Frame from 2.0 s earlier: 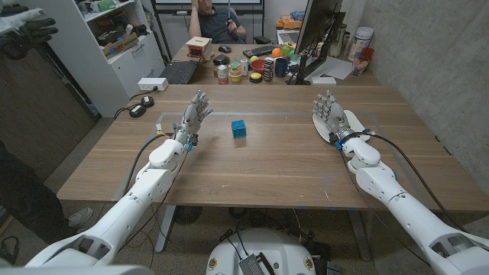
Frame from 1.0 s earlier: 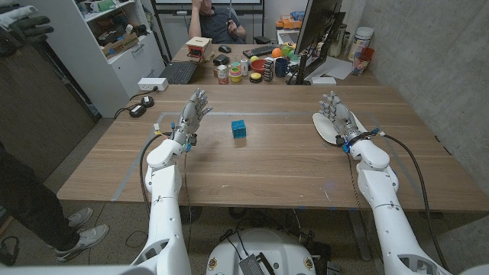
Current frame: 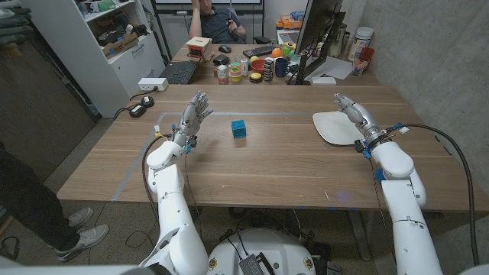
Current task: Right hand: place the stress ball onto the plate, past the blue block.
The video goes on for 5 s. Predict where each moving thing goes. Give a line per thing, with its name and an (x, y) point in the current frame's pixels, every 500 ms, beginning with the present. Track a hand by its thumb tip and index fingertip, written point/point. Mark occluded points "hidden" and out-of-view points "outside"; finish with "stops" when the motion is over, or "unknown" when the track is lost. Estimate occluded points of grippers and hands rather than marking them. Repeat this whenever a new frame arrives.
left robot hand: (213, 111)/(205, 93) (215, 111)/(206, 93) (215, 112)/(208, 94) (217, 111)/(209, 94) (218, 110)/(211, 93) (220, 110)/(213, 93) (221, 109)/(215, 93) stops
right robot hand: (338, 109)/(335, 95) (342, 108)/(341, 102) (349, 115)/(352, 108) (361, 122)/(368, 112) (372, 129)/(385, 116) (379, 135)/(397, 118) (377, 144)/(401, 123) (377, 151)/(399, 133) (375, 160)/(397, 141) (373, 167)/(390, 149) (371, 171)/(385, 154)

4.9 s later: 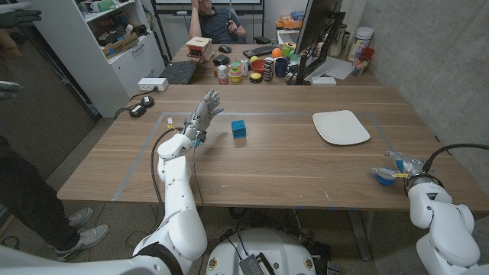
blue spiky stress ball: (386, 176) (386, 176) (387, 176) (387, 175) (388, 175) (388, 167) (384, 156) (381, 146) (375, 137) (365, 131) (355, 125)
right robot hand: (371, 170)/(386, 154) (371, 173)/(383, 157) (371, 174)/(380, 160) (374, 173)/(377, 165) (375, 173)/(379, 165) (376, 164)/(380, 156) (372, 154)/(376, 146) (368, 143)/(372, 136) (362, 133)/(367, 127) (353, 128)/(358, 122) (343, 123)/(348, 116)

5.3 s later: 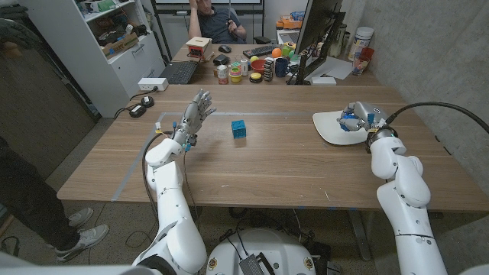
blue spiky stress ball: (349, 121) (342, 117) (338, 114) (337, 113) (338, 113) (338, 117) (339, 120) stops
left robot hand: (216, 109)/(209, 92) (216, 110)/(209, 92) (217, 111)/(210, 93) (218, 112)/(212, 94) (219, 113)/(214, 95) (221, 113)/(215, 95) (222, 113)/(216, 95) stops
right robot hand: (337, 120)/(342, 113) (331, 115)/(336, 108) (327, 112)/(333, 106) (326, 111)/(332, 105) (327, 111)/(333, 105) (328, 115)/(334, 109) (330, 119)/(335, 112) (329, 122)/(336, 113) (327, 121)/(336, 110) (325, 114)/(336, 104) (325, 107)/(336, 96)

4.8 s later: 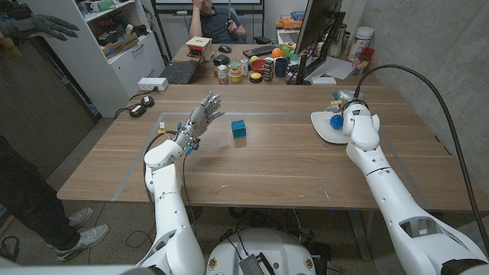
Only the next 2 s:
right robot hand: (325, 109)/(336, 100) (325, 102)/(335, 90) (325, 93)/(334, 81) (323, 84)/(334, 72) (321, 79)/(333, 65)

